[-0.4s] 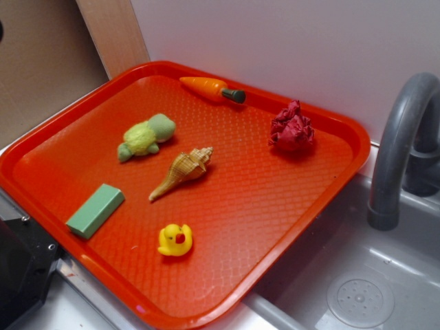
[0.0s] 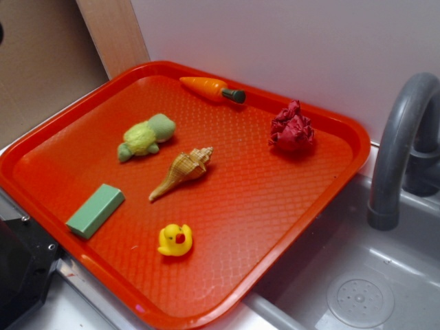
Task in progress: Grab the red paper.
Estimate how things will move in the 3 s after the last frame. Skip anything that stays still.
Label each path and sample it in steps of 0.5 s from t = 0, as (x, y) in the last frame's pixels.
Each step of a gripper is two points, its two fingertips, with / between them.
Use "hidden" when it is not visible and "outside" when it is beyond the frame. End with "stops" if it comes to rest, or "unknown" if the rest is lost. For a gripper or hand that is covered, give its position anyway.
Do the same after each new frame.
crumpled red paper: (291, 130) (291, 130) (291, 130) (291, 130) (291, 130) (301, 124) (302, 122)
robot's right gripper: outside (28, 31)/(68, 34) (146, 30)/(202, 24) (217, 94)/(273, 101) (257, 122)/(313, 125) (289, 133)/(344, 135) (264, 120)/(304, 128)

